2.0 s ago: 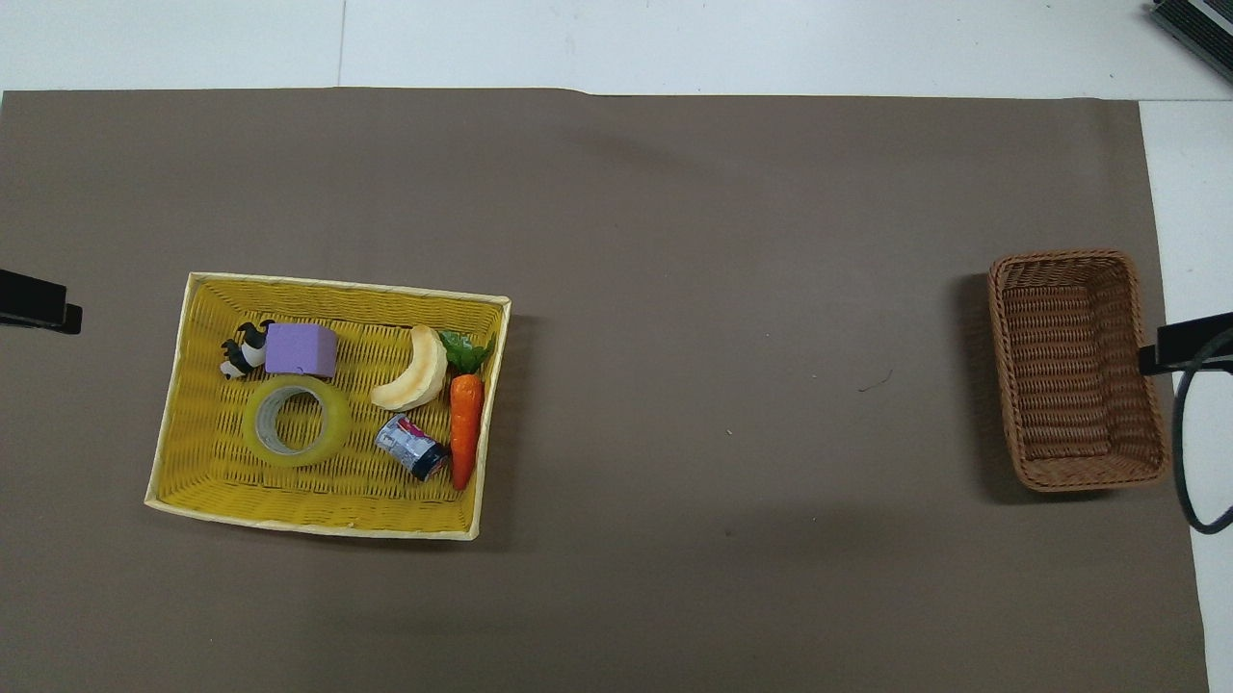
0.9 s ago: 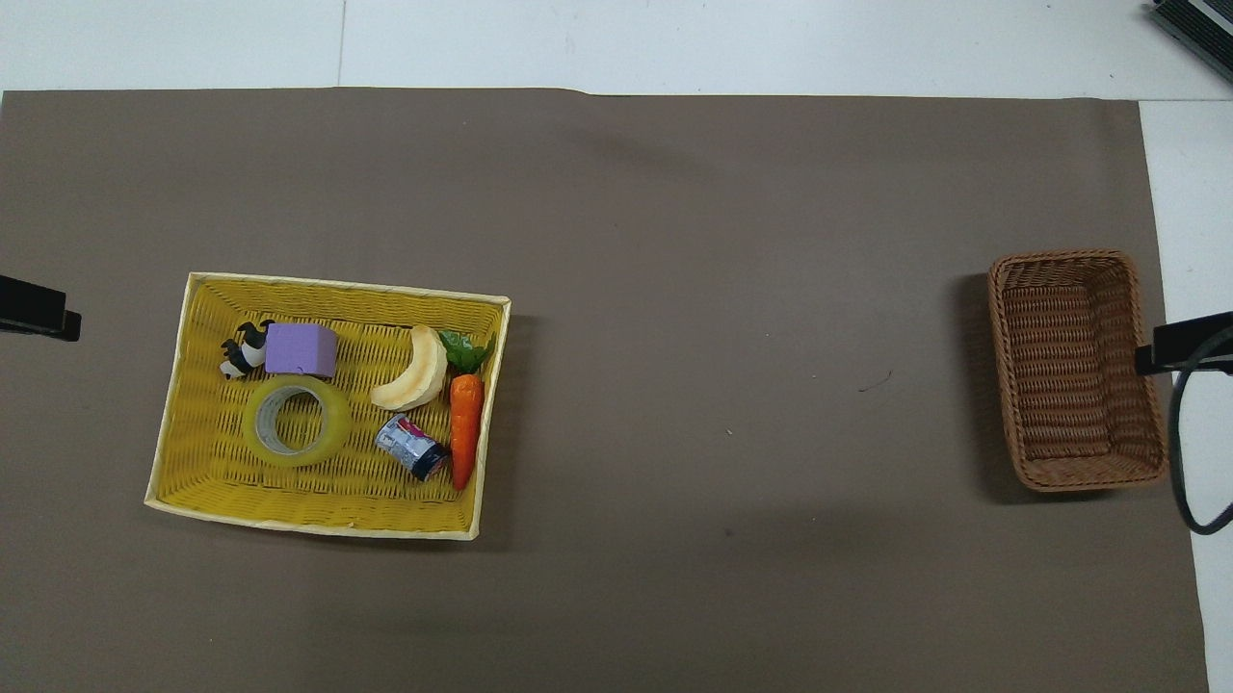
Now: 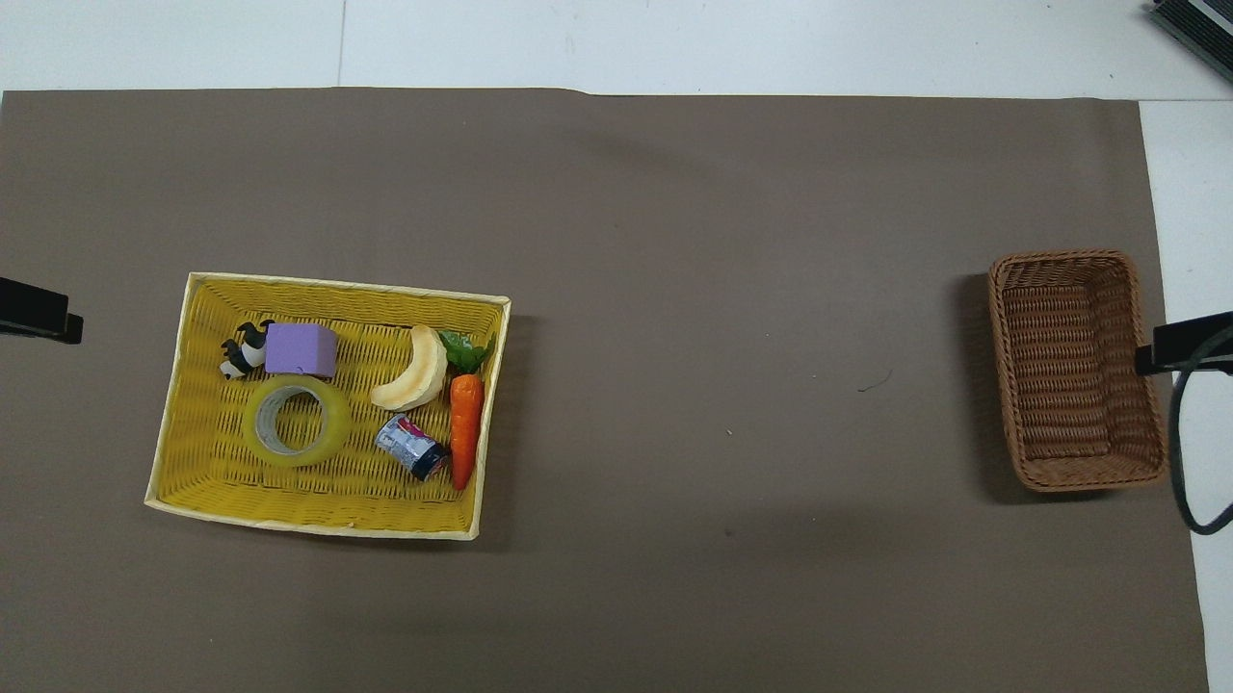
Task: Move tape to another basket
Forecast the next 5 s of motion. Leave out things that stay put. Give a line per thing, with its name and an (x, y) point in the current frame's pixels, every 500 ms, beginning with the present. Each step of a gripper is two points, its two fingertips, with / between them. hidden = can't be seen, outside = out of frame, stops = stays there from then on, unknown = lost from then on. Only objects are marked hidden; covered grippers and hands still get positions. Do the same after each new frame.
yellow tape roll: (297, 420) (297, 420) (297, 420) (297, 420) (297, 420) (306, 423) (271, 403) (210, 349) (118, 331) (142, 333) (291, 346)
robot's left gripper: (67, 328)/outside (100, 356)/outside (139, 379)/(38, 382) (215, 366)/(130, 368) (298, 411)/(228, 411) (285, 427)/(269, 429) (250, 413)/(232, 415) (187, 358)/(166, 359) (84, 337)/(59, 339) (106, 341)/(81, 342) (260, 354)/(235, 356)
robot's right gripper: outside/(1154, 363) outside/(1154, 363) outside/(1154, 363) outside/(1154, 363) outside/(1154, 363) outside/(1154, 363) outside/(1154, 363) outside/(1154, 363) outside/(1154, 363) outside/(1117, 384) (1118, 391)/(1010, 396)

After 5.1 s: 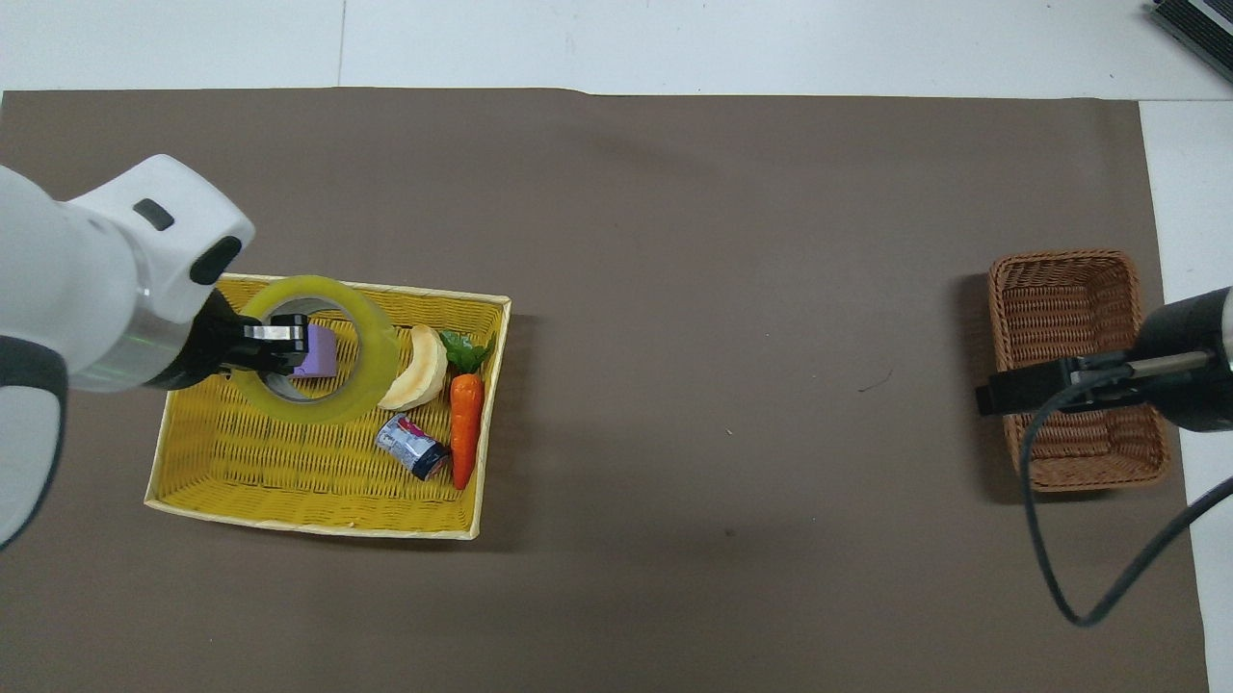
yellow tape roll: (314, 348) (482, 367) (619, 365) (697, 371) (713, 379) (741, 374) (802, 357) (963, 358) (1066, 371) (1073, 383) (1076, 388)
robot's left gripper: (284, 359)/(260, 361) (452, 374)/(428, 378) (594, 366)/(574, 369) (670, 377)/(649, 380) (686, 386)/(664, 389) (717, 382)/(665, 386) (655, 345)/(556, 362) (455, 301)/(358, 318) (279, 288)/(177, 292) (120, 299)/(6, 295) (80, 331)/outside
robot's right gripper: (1093, 391)/(987, 399) (912, 389)/(827, 396) (804, 377)/(731, 372) (782, 370)/(713, 367) (779, 370)/(741, 366) (791, 366)/(754, 360) (832, 354)/(798, 344) (1025, 368)/(1003, 352) (1140, 385)/(1112, 367) (1144, 389)/(1121, 381) (1145, 393)/(1124, 390)

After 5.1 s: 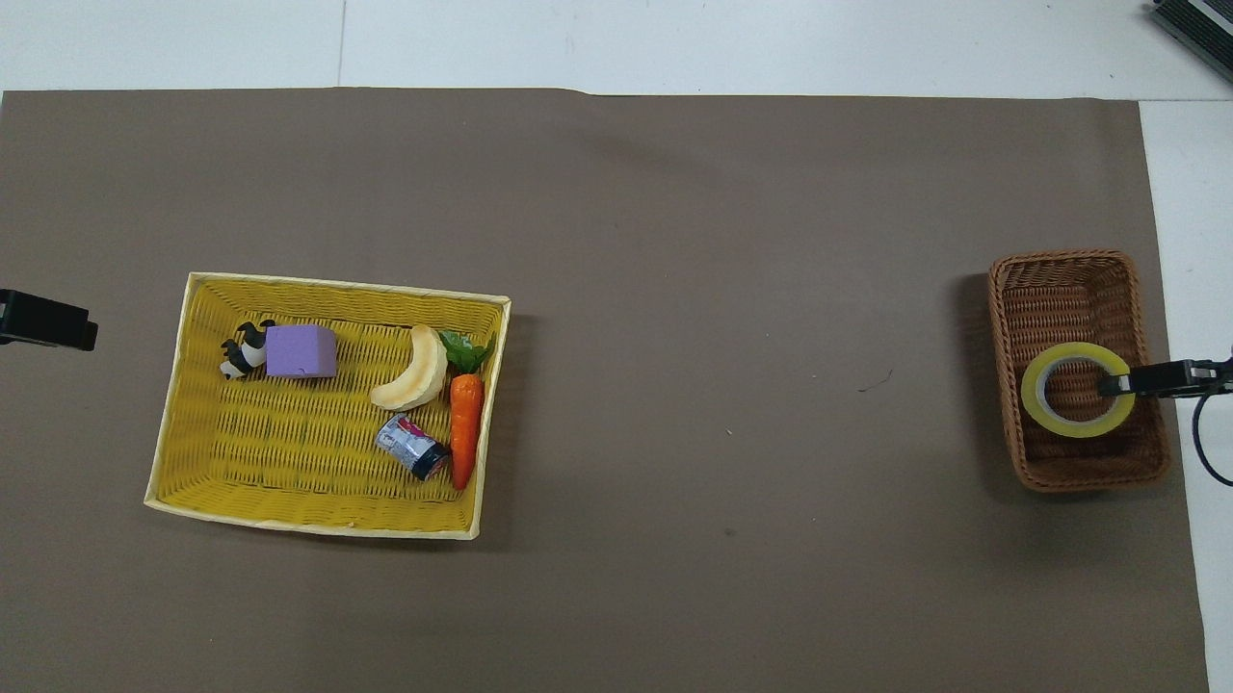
robot's right gripper: (1144, 392)/(1123, 389) (1138, 379)/(1116, 377) (1139, 371)/(1109, 371) (1176, 300)/(1118, 309) (1161, 264)/(1085, 269) (1106, 286)/(1015, 274) (1221, 317)/(1113, 297) outside/(1136, 344) outside/(1120, 347) (1226, 375)/(1109, 351) (1222, 382)/(1105, 358)

